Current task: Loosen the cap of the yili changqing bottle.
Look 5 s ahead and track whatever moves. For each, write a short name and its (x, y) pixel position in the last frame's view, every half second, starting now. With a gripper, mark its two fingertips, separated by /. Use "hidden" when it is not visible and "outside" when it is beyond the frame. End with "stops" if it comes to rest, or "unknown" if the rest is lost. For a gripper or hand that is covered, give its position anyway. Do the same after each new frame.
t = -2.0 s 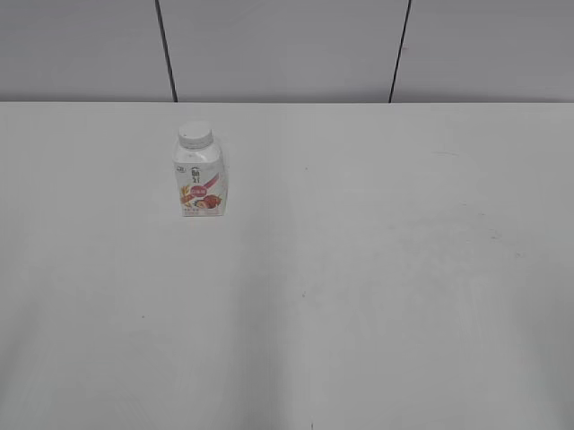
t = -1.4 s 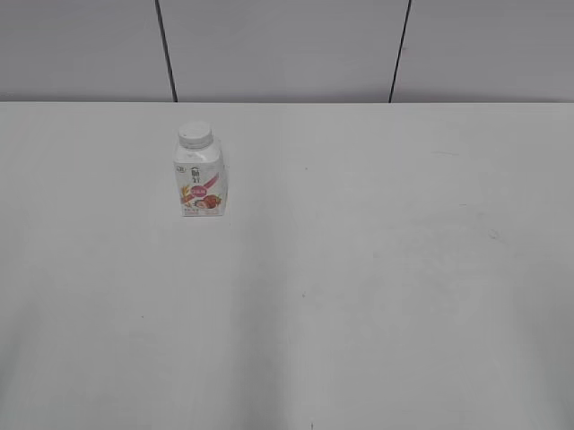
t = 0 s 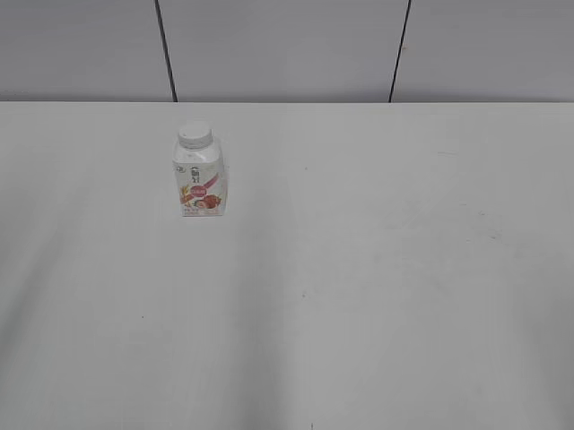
robot's left gripper: outside outside (35, 115)/(84, 130) (108, 164)/(144, 189) (130, 164)/(157, 190) (164, 156)/(183, 183) (181, 171)/(191, 197) (193, 171)/(198, 198) (210, 178)/(212, 205) (214, 183)/(216, 204) (213, 181)/(216, 199)

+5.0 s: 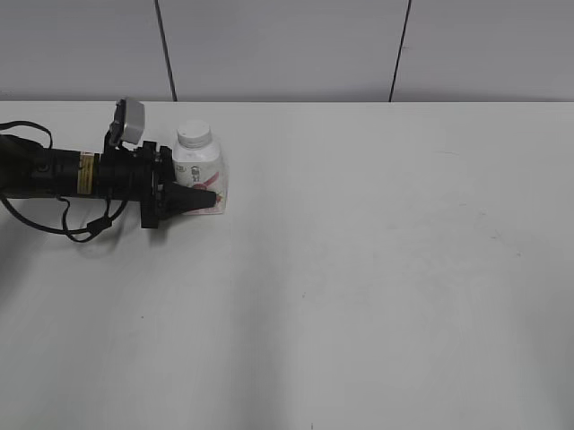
white yogurt bottle: (200, 168) (231, 157) (294, 192) (309, 213) (306, 227) stops
robot's left gripper: (213, 181)/(216, 199) (242, 171)/(245, 191) (307, 204)/(309, 229) (319, 225)/(322, 250) (317, 237)/(321, 262) stops
robot's right gripper: outside outside outside outside outside outside outside outside outside outside (572, 93)/outside

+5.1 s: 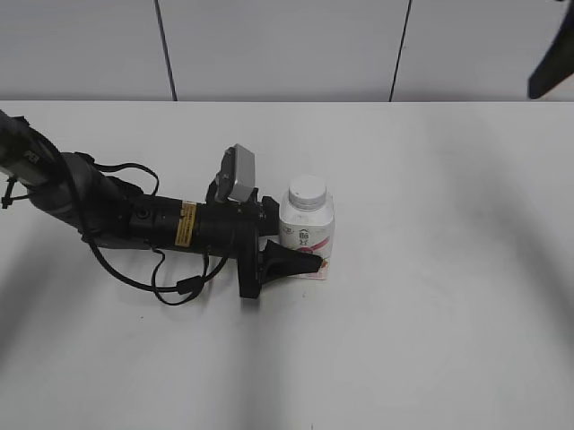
robot's right gripper: (530, 94)/outside (379, 118)/(424, 129) (311, 147)/(352, 158) (298, 165)/(338, 177) (296, 180)/(335, 190) (288, 177)/(328, 188) (285, 181)/(323, 191) (285, 191)/(324, 200) (288, 194)/(324, 200) (292, 203)/(321, 195) (301, 209)/(312, 189)

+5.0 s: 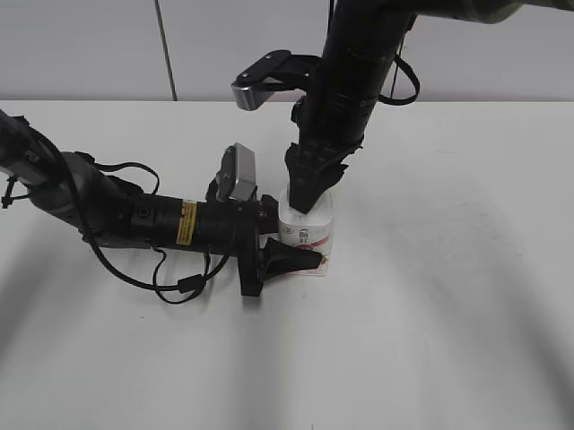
robot's right gripper: (301, 209)/(312, 189) (309, 211)/(305, 187) (309, 211)/(305, 186) (307, 217)/(301, 182) (291, 186)/(310, 156) (280, 172)/(332, 174) (283, 174)/(336, 182) (278, 181)/(330, 190) (279, 195)/(326, 202) (286, 198)/(323, 203) (295, 208)/(320, 195)

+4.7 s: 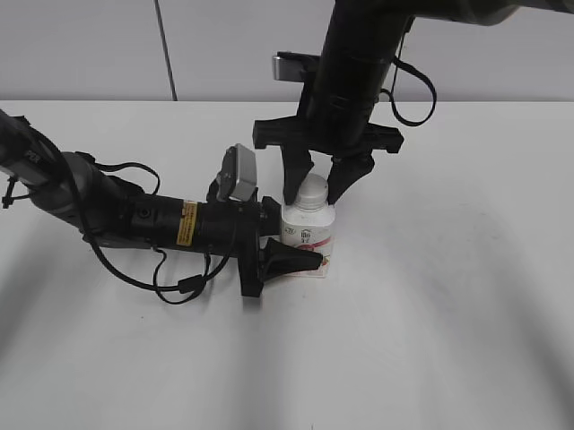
robot's right gripper: (288, 201)/(323, 201) (300, 211)/(317, 192) (306, 212)/(312, 190) (306, 212)/(312, 189) (306, 213)/(311, 188) (303, 214)/(311, 180) (294, 187)/(332, 168) (282, 172)/(335, 175) (278, 179)/(330, 186) (282, 203)/(328, 208) (284, 203)/(327, 208)

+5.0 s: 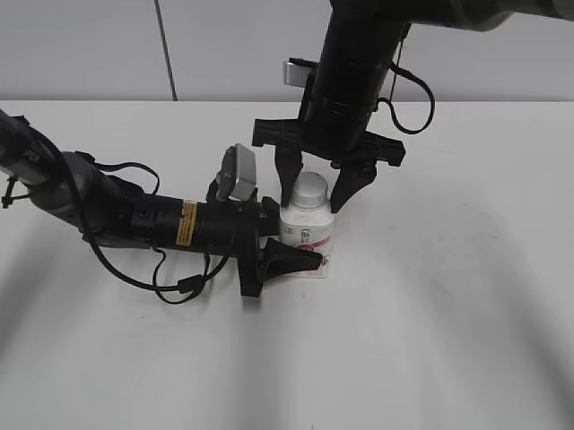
robot's right gripper: (284, 203)/(327, 208) (292, 204)/(328, 207) (297, 211)/(328, 204) (313, 214)/(323, 201) (314, 213)/(323, 201) (312, 216)/(324, 199) (300, 217)/(320, 192) (283, 190)/(318, 174) (277, 182)/(324, 181) (275, 183)/(323, 186) (274, 188)/(322, 192)

